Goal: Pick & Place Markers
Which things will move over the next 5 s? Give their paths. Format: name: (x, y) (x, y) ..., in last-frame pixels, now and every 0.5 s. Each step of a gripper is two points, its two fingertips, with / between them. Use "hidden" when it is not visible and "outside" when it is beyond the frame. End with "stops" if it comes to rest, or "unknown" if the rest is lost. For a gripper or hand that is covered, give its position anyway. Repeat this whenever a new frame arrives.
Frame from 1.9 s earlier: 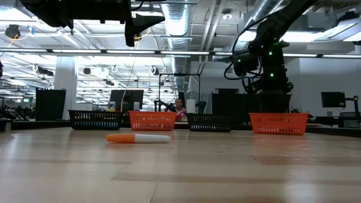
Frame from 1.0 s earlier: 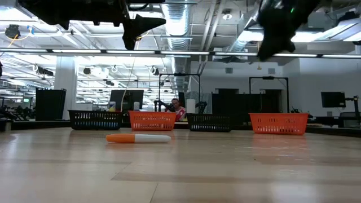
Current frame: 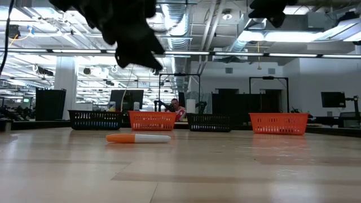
white marker with orange cap: (138, 138) (138, 138) (138, 138) (138, 138) (144, 138) (195, 81) (208, 46) (219, 19) (219, 18) stops
robot's left gripper: (164, 61)/(165, 45) (134, 107)/(129, 97) (145, 139)/(143, 137) (135, 148)/(133, 149) (149, 145)/(149, 145) (195, 89)/(197, 87) (216, 30)/(218, 26) (219, 18)/(221, 13) (219, 17)/(221, 13) (219, 16)/(221, 11) (220, 14)/(222, 10)
robot's right gripper: (251, 11)/(249, 18) (254, 5)/(253, 12) (256, 7)/(254, 14) (256, 7)/(254, 15) (257, 10)/(255, 17) (276, 28)/(276, 34) (251, 21)/(250, 31) (224, 15)/(226, 32) (221, 10)/(222, 28) (221, 5)/(221, 24) (211, 3)/(211, 20)

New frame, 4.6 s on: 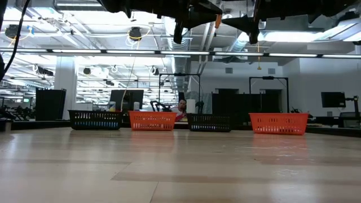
white marker with orange cap: (219, 16) (219, 16) (219, 15) (232, 32) (245, 49) (258, 67) (271, 93) (277, 113) hidden hidden hidden
robot's left gripper: (219, 15)/(221, 10) (220, 14)/(222, 10) (219, 15)/(221, 11) (219, 15)/(221, 11) (216, 16)/(222, 4) (190, 43)/(196, 32) (174, 53)/(180, 44) (169, 57)/(175, 50) (169, 58)/(175, 51) (155, 37)/(158, 30) (122, 36)/(122, 26)
robot's right gripper: (221, 2)/(221, 22) (211, 5)/(211, 21) (212, 10)/(212, 16) (212, 14)/(212, 16) (226, 25)/(226, 26) (249, 62)/(249, 63) (262, 94)/(263, 94) (270, 118)/(270, 118) (269, 117)/(271, 115) (254, 63)/(258, 64) (286, 57)/(290, 62)

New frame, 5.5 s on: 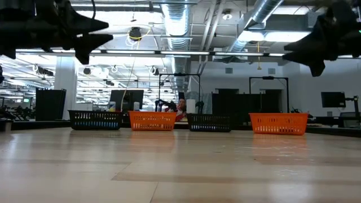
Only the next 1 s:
robot's left gripper: (113, 34)/(109, 23) (111, 42)/(106, 32) (108, 44)/(102, 35)

